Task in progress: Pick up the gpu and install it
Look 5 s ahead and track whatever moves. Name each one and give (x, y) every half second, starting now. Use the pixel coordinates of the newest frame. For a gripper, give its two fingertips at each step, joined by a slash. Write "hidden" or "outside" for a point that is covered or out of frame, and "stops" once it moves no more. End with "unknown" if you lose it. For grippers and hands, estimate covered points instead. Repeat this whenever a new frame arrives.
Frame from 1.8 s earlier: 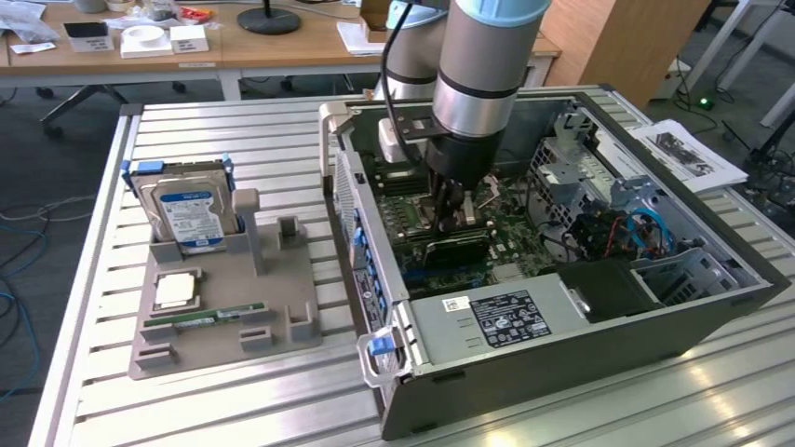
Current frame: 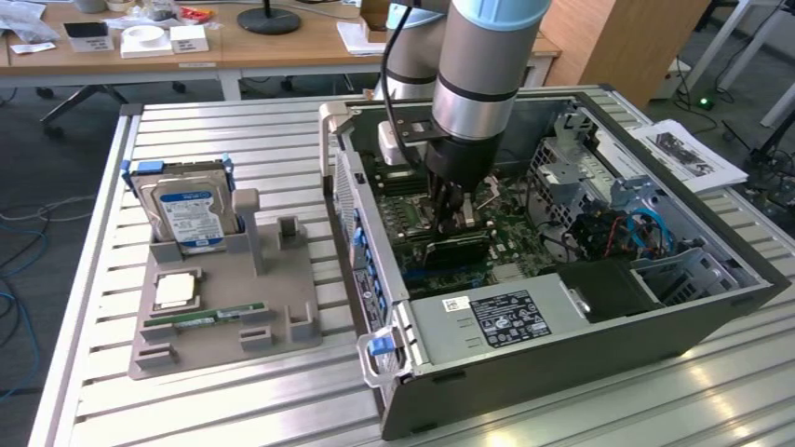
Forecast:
gripper: (439, 238)/(439, 239) (438, 239)/(438, 239) (438, 239)/(438, 239) (438, 239)/(438, 240) (438, 240)/(438, 240) (438, 240)/(438, 240) (441, 229)/(441, 229) (442, 222)/(443, 222) (444, 215)/(445, 215) (447, 206)/(447, 207) (449, 199)/(450, 199)

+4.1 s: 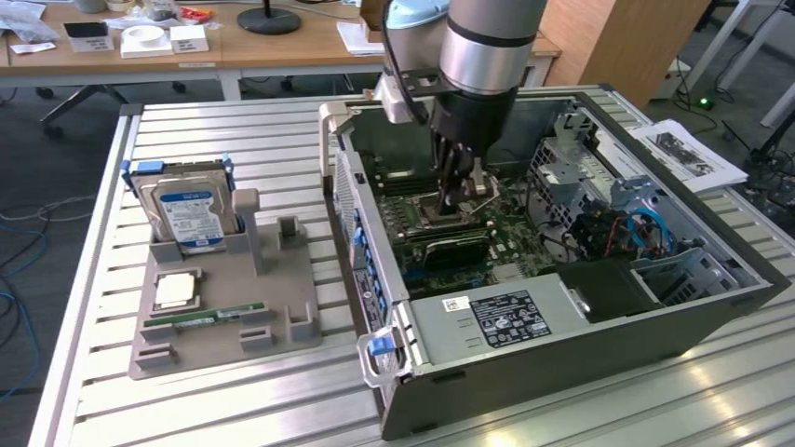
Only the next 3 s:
gripper: (445, 213)/(445, 214) (448, 205)/(448, 205) (450, 197)/(450, 198) (451, 193)/(451, 193) stops

